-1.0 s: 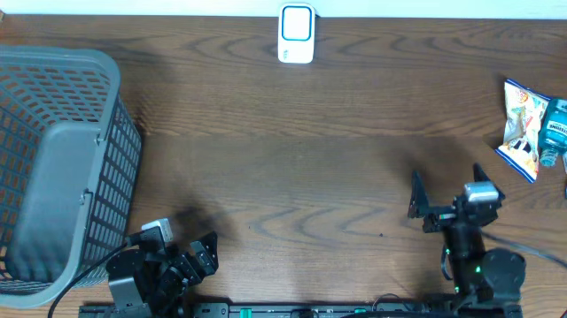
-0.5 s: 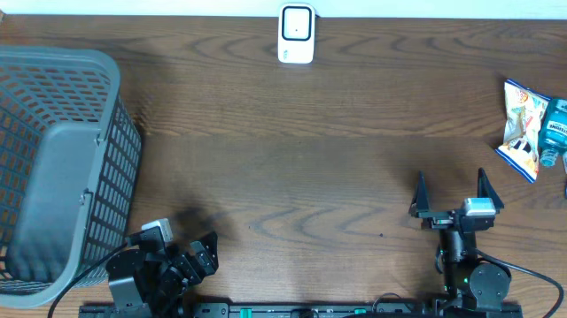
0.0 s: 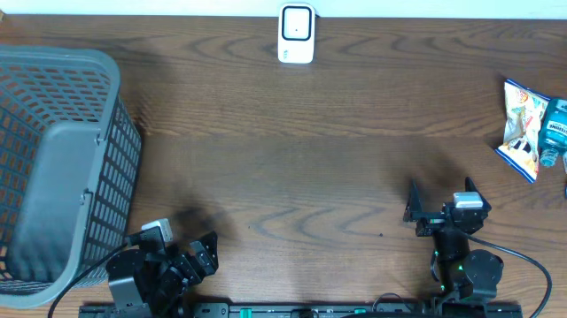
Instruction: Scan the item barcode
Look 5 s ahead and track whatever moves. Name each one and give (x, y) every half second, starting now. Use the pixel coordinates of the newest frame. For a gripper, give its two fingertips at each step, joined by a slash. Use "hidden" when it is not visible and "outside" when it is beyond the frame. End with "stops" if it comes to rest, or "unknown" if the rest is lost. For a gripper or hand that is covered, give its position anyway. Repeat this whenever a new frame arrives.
robot's left gripper: (175, 244)/(211, 232) (175, 244)/(211, 232) (175, 244)/(211, 232) (175, 244)/(211, 232) (175, 244)/(211, 232) (176, 217)/(213, 212) (157, 169)/(203, 175) (149, 181)/(193, 177) stops

